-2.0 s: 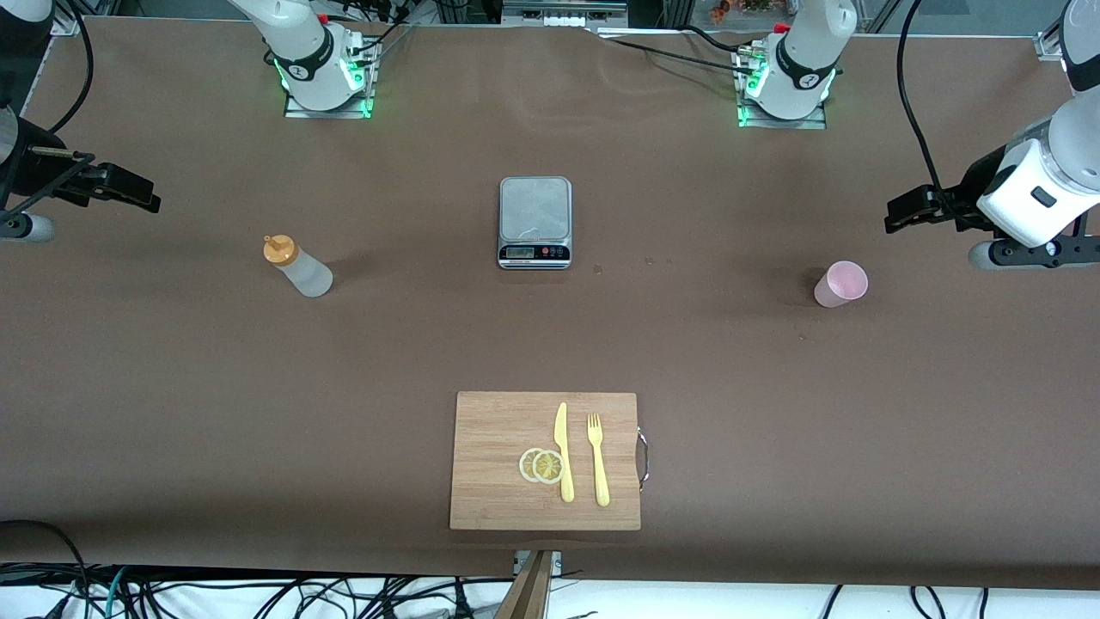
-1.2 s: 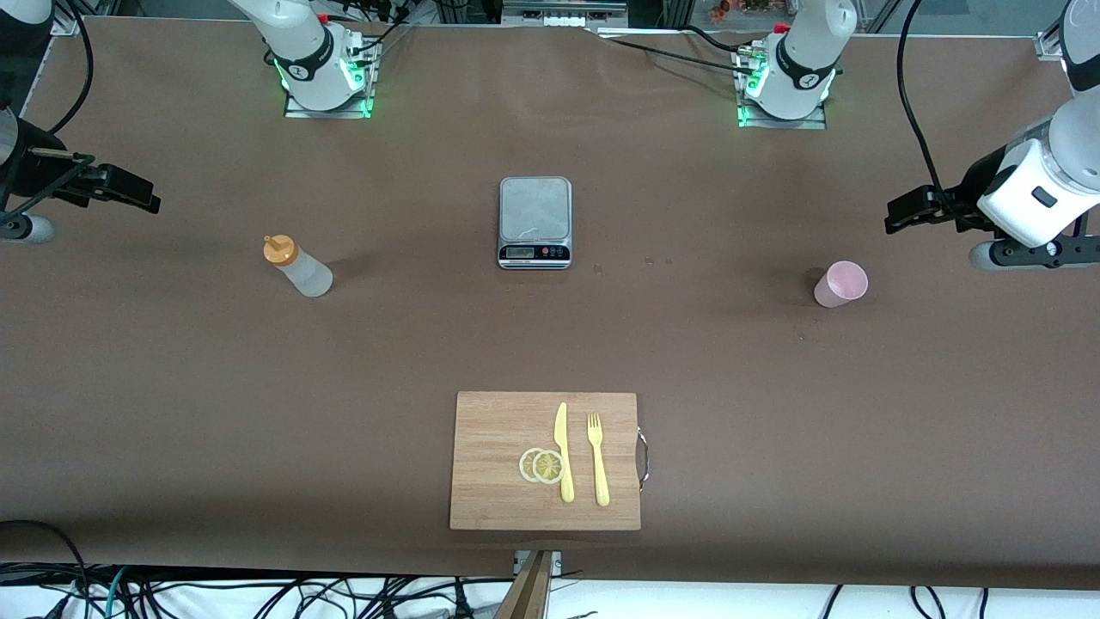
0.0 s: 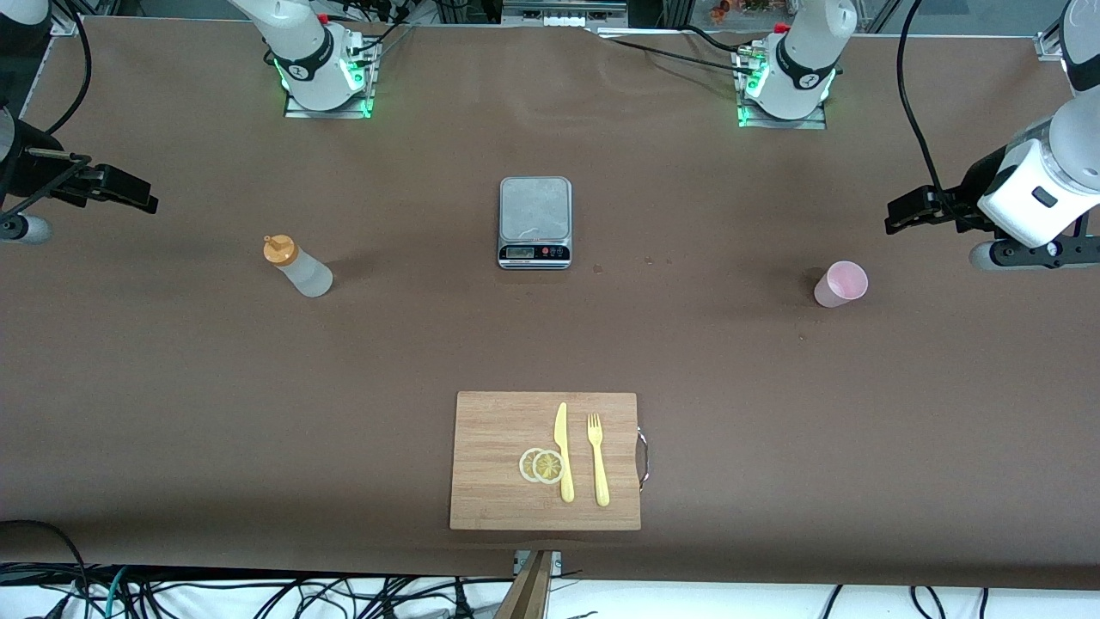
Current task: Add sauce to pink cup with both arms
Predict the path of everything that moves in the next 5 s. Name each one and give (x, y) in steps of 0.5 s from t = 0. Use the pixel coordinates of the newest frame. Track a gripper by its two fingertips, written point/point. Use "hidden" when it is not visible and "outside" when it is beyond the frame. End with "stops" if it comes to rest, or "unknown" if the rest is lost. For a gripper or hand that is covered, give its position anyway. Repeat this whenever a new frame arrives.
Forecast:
pink cup: (841, 284) (841, 284) (841, 284) (841, 284) (841, 284) (841, 284) (841, 284) (841, 284) (841, 284) (835, 288) (809, 288)
robot's left gripper: (889, 226)/(954, 224) (889, 226)/(954, 224) (890, 227)/(955, 225) (904, 235)/(967, 234) (912, 252)/(973, 252) (894, 288)/(948, 288) (858, 290)/(905, 292) (849, 282)/(894, 287) (850, 280)/(888, 285) (856, 281)/(871, 283) (836, 295)/(838, 295)

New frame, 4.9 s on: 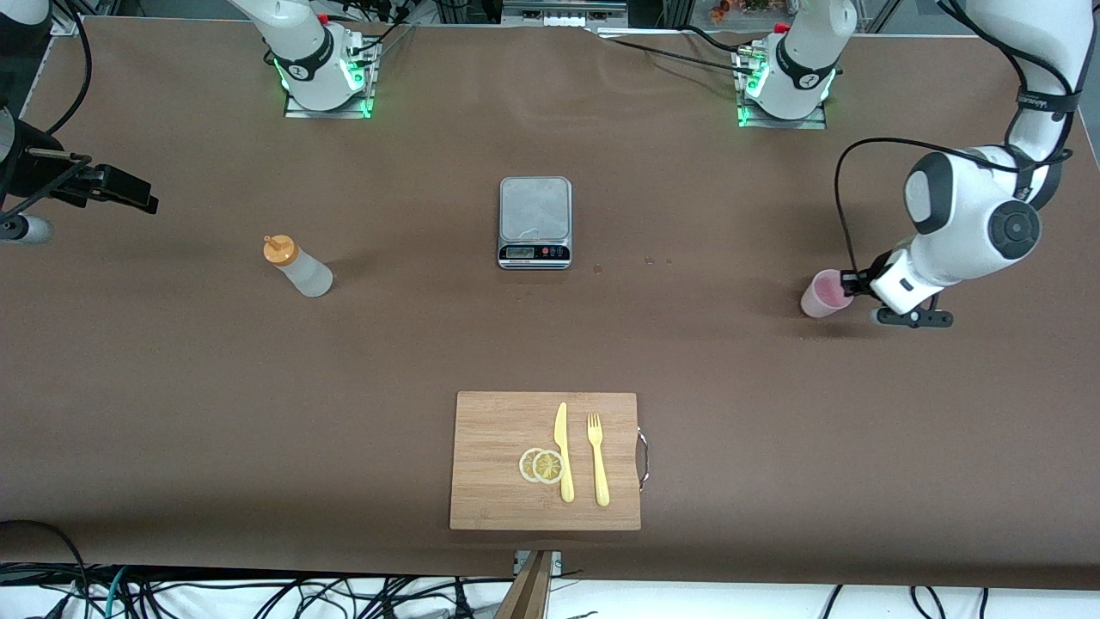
pink cup: (827, 294) (695, 254) (579, 212) (538, 186) (533, 193) stops
robot's left gripper: (846, 291)/(848, 292) (700, 272)/(702, 272) (596, 204)/(598, 204) (549, 172)/(551, 172) (551, 186)/(552, 186) (547, 193)/(559, 193) (531, 194)/(570, 193) (609, 229)/(663, 220) (831, 222)/(891, 222) (905, 180)/(971, 184) (894, 184)/(959, 188)
robot's right gripper: (87, 201)/(152, 207) (87, 201)/(152, 207) (87, 201)/(152, 207) (87, 202)/(152, 208) (88, 203)/(153, 209) (134, 239)/(189, 224) (182, 279)/(202, 234) (239, 285)/(240, 237) (275, 286)/(273, 241) (292, 282)/(288, 240) (313, 279)/(309, 246)

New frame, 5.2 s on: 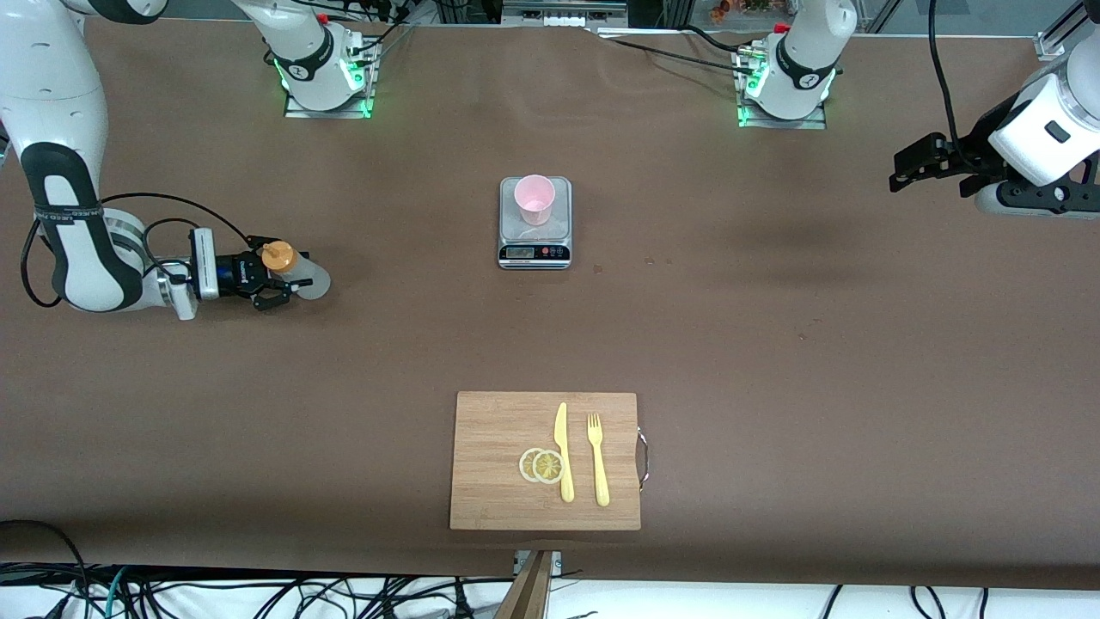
sauce bottle with orange cap: (296, 270) (302, 280) (347, 269) (383, 253) (411, 234) (439, 214) (452, 208) (457, 213) (443, 240) (371, 298) (348, 302)
robot's right gripper: (312, 279)/(309, 255) (318, 285)/(314, 266) (344, 286)/(338, 265) (404, 257)/(400, 237) (430, 234)/(428, 213) (452, 218)/(452, 198) (449, 217)/(449, 198) (457, 227)/(457, 207) (437, 270)/(435, 249) (381, 311)/(377, 290) (367, 303)/(362, 284)

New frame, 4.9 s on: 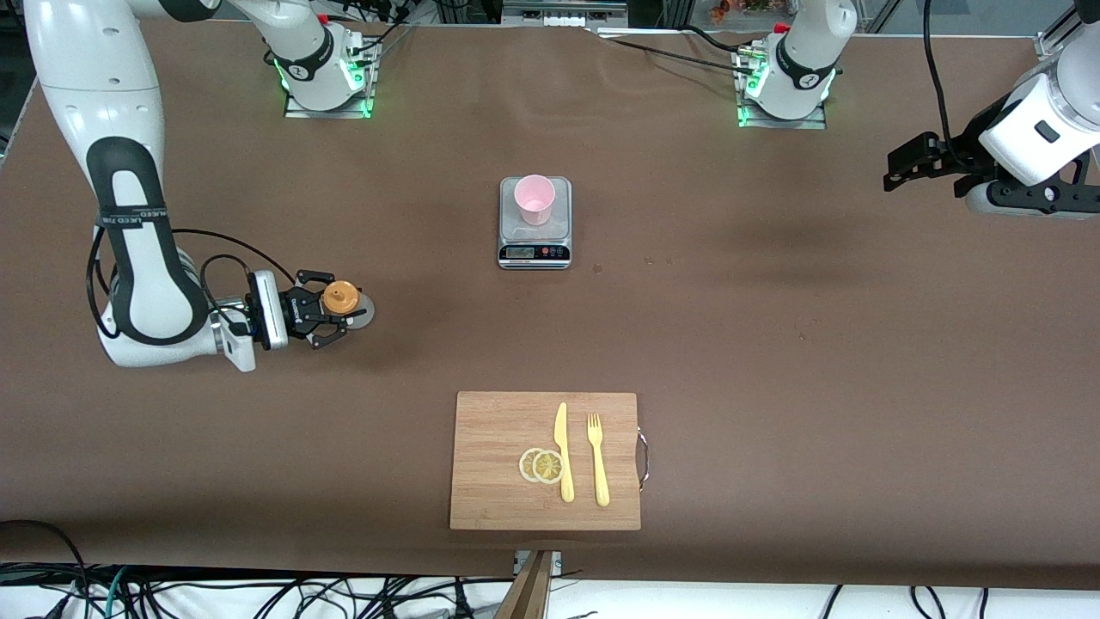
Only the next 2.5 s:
robot's right gripper: (365, 310)/(361, 290) (366, 298)/(361, 280) (340, 311)/(328, 268) (254, 311)/(252, 261) (190, 292)/(227, 250) (141, 237)/(202, 234)

